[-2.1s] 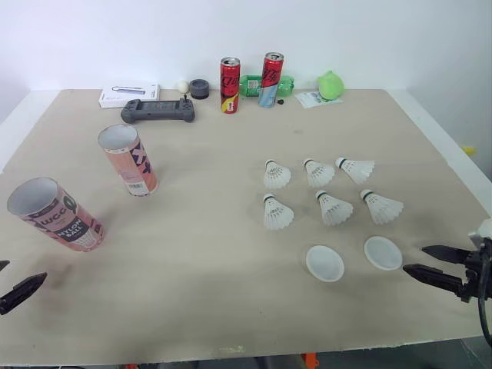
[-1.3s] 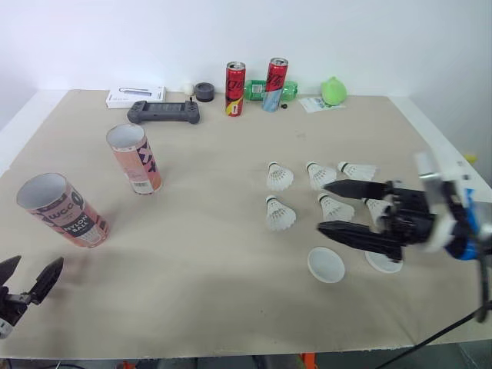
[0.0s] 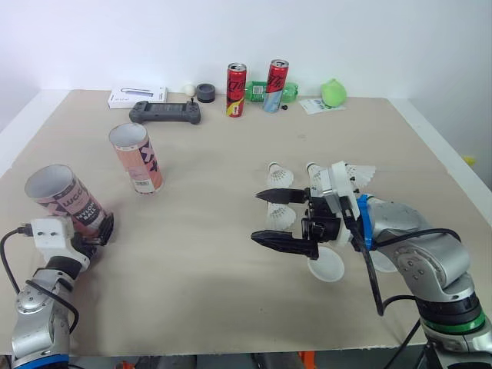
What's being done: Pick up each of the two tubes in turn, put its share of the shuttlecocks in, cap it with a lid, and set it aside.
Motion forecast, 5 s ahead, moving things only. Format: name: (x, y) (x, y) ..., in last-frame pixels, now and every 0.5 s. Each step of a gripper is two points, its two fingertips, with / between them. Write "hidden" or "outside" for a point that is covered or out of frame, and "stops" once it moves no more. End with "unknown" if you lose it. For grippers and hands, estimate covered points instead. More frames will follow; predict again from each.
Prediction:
pink tube with black label: (68, 203) (66, 204) (114, 197) (134, 200) (155, 203) (168, 204) (169, 203) (171, 203) (173, 202) (175, 202) (180, 200)
white shuttlecock: (280, 214) (280, 214) (278, 213) (261, 205) (244, 196) (234, 191) hidden hidden hidden hidden hidden
white shuttlecock: (279, 177) (279, 177) (278, 177) (277, 177) (276, 176) (276, 176) (277, 176) (277, 174) (275, 170) (231, 192) hidden
left gripper: (71, 213)/(112, 214) (69, 213)/(110, 214) (90, 183)/(121, 206) (109, 186)/(136, 209) (129, 190)/(151, 213) (141, 192)/(160, 214) (142, 193)/(162, 214) (144, 192)/(163, 213) (146, 192)/(165, 213) (149, 191)/(168, 212) (153, 190)/(172, 211)
right gripper: (255, 195)/(251, 236) (256, 196)/(251, 236) (281, 218)/(257, 237) (263, 210)/(246, 225) (246, 202)/(236, 213) (243, 192)/(233, 202) (262, 179)/(239, 195) (272, 173)/(252, 187) (277, 171)/(267, 177) (229, 196)/(222, 202) (275, 194)/(254, 205)

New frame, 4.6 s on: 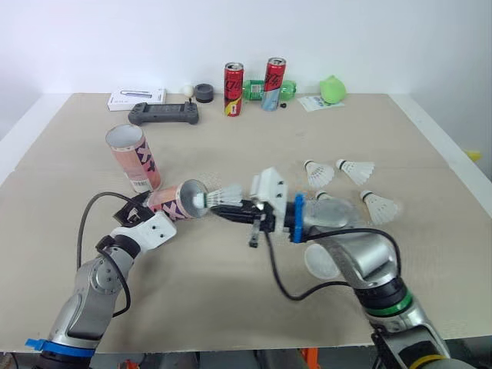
pink tube with black label: (175, 201) (181, 200) (185, 199) (187, 199) (188, 199) (190, 197) (199, 193) (216, 192) (219, 185) (216, 183) (221, 191)
pink tube with barcode: (135, 159) (138, 159) (142, 158) (143, 158) (143, 158) (143, 158) (145, 157) (144, 157) (138, 159) (135, 159) (140, 158)
white shuttlecock: (333, 207) (336, 208) (339, 209) (338, 208) (307, 202) (236, 196) (211, 189) (224, 187) (228, 180) (225, 171) hidden
white shuttlecock: (318, 174) (322, 175) (325, 176) (326, 176) (326, 176) (326, 176) (328, 177) (327, 176) hidden hidden hidden
left gripper: (150, 191)/(168, 212) (154, 190)/(173, 211) (158, 189)/(177, 210) (161, 188)/(179, 210) (162, 188)/(181, 210) (163, 187)/(182, 209) (175, 186)/(195, 210) (196, 187)/(218, 212) (196, 183)/(218, 206) (193, 178)/(211, 202) (201, 179)/(216, 206)
right gripper: (217, 202)/(210, 209) (289, 193)/(265, 204) (338, 198)/(302, 208) (344, 211)/(316, 215) (313, 203)/(299, 210) (242, 194)/(231, 215) (285, 204)/(275, 233) (313, 174)/(305, 204) (272, 161)/(268, 178) (233, 179)/(232, 184) (223, 184)/(222, 189)

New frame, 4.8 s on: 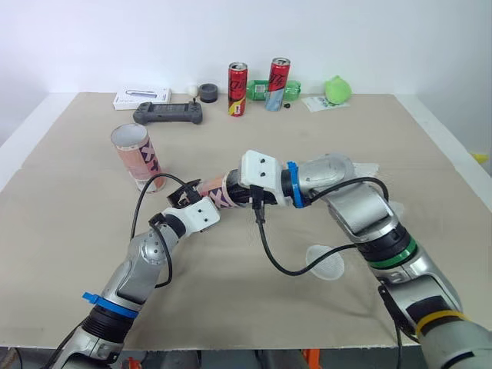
pink tube with black label: (220, 191) (224, 191) (238, 190) (241, 204) (240, 204) (245, 205) (249, 205) stops
white round lid: (325, 262) (327, 264) (332, 266) (327, 263) (315, 241) (277, 201) (256, 180) (252, 183) stops
left gripper: (200, 179)/(215, 205) (202, 180)/(218, 206) (218, 190)/(248, 211) (229, 210)/(260, 228) (228, 210)/(258, 228) (231, 211)/(261, 229) stops
right gripper: (219, 187)/(218, 192) (230, 181)/(228, 185) (317, 201)/(317, 230) (319, 235)/(321, 258) (308, 222)/(307, 226) (267, 181)/(268, 186) (243, 161)/(245, 167) (238, 167)/(240, 173) stops

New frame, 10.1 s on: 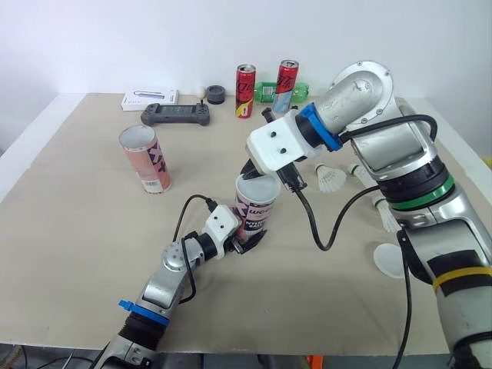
pink tube with black label: (254, 208) (252, 206) (252, 206) (250, 207) (247, 207) (248, 207) (238, 207) (225, 196) (208, 191) (248, 180) (412, 148)
pink tube with barcode: (145, 159) (145, 159) (145, 159) (145, 160) (143, 162) (142, 163) (135, 164) (134, 162) (132, 162) (138, 160) (154, 157)
white shuttlecock: (330, 178) (330, 178) (330, 178) (328, 178) (325, 179) (325, 180) (324, 178) (324, 177) (322, 177) (328, 179) (341, 182)
white round lid: (258, 188) (254, 186) (254, 186) (252, 187) (248, 188) (249, 188) (238, 187) (224, 176) (207, 171) (253, 157) (421, 101)
left gripper: (238, 211)/(268, 229) (237, 211)/(267, 229) (237, 211)/(267, 229) (236, 211)/(265, 229) (234, 212)/(263, 229) (232, 214)/(259, 233) (213, 218)/(231, 244) (196, 218)/(215, 244) (191, 217)/(212, 242) (206, 203)/(228, 227) (274, 170)/(297, 200)
right gripper: (241, 174)/(244, 178) (228, 166)/(242, 191) (231, 158)/(244, 186) (243, 186)/(245, 190) (236, 186)/(238, 193) (245, 177)/(247, 197) (269, 212)/(258, 238) (232, 203)/(218, 228) (216, 197)/(200, 222) (250, 190)/(231, 209) (399, 163)/(370, 169)

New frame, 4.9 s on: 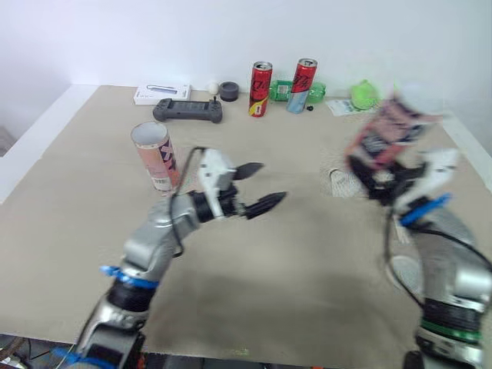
pink tube with black label: (394, 132) (487, 209) (487, 214) (478, 192) (484, 232) (482, 231) stops
pink tube with barcode: (156, 156) (145, 160) (149, 159) (140, 162) (157, 155) (158, 154) (158, 154) (156, 155) (176, 161) (189, 166) (188, 168)
white shuttlecock: (344, 183) (331, 178) (334, 179) (321, 176) (342, 182) (341, 182) (341, 181) (340, 181) (338, 181) (330, 175) (317, 168)
left gripper: (263, 165)/(287, 193) (316, 191)/(336, 228) (295, 196)/(314, 230) (196, 196)/(224, 214) (136, 188)/(174, 191) (147, 174)/(181, 175) (151, 168)/(184, 168) (148, 169)/(181, 169) (151, 146)/(168, 170) (165, 152)/(181, 176) (164, 157)/(181, 180)
right gripper: (378, 150)/(349, 158) (484, 214)/(454, 216) (484, 224)/(451, 226) (411, 183)/(372, 194) (258, 184)/(238, 212) (249, 183)/(229, 211) (248, 183)/(227, 211) (257, 181)/(234, 206) (343, 187)/(307, 192) (328, 171)/(304, 174) (307, 165)/(300, 168)

